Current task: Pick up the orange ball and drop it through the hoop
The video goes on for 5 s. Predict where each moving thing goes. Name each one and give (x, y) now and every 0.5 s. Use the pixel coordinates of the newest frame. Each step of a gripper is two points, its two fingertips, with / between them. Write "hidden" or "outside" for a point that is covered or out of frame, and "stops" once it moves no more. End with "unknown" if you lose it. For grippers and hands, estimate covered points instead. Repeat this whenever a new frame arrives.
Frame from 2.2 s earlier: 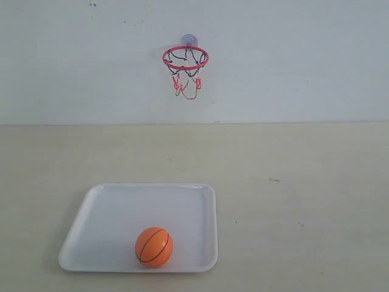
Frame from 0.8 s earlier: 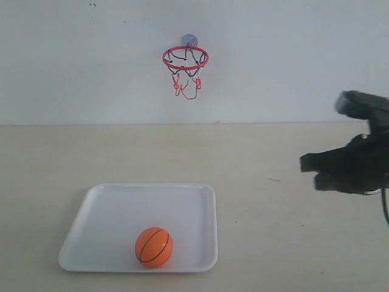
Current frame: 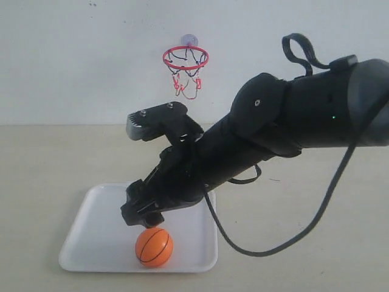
small orange basketball: (154, 247) (154, 247) (154, 247) (154, 247) (153, 238) (156, 176) (229, 121) (232, 78) (216, 57) (201, 42) (190, 31)
robot's right gripper: (126, 218)/(165, 193) (131, 236)/(170, 215) (134, 261)/(171, 237) (134, 257)/(172, 236) (140, 252)/(167, 238) (136, 181)/(164, 166) (232, 128)/(257, 119) (227, 87)/(250, 86) (205, 29)/(226, 26) (182, 41)/(200, 37) (181, 37)/(199, 34)

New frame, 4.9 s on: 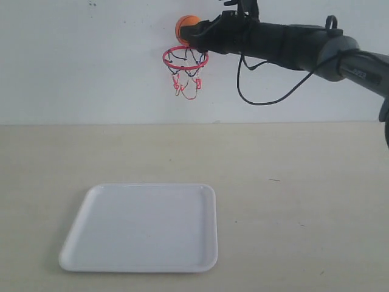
small orange basketball: (189, 30) (192, 34) (194, 38) (187, 59) (160, 105) (129, 123) (99, 126) (72, 127) (77, 126) (93, 127) (98, 127)
robot's right gripper: (181, 32)/(200, 28) (183, 40)/(201, 38) (186, 40)/(205, 37) (186, 40)/(213, 37) (187, 40)/(205, 38) (234, 49)/(234, 49) (284, 122)/(284, 122) (287, 187)/(287, 187) (299, 106)/(299, 106) outside outside

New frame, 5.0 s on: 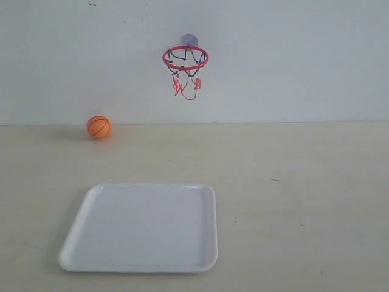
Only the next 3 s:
small orange basketball: (98, 127) (89, 128) (87, 128) (84, 128) stops

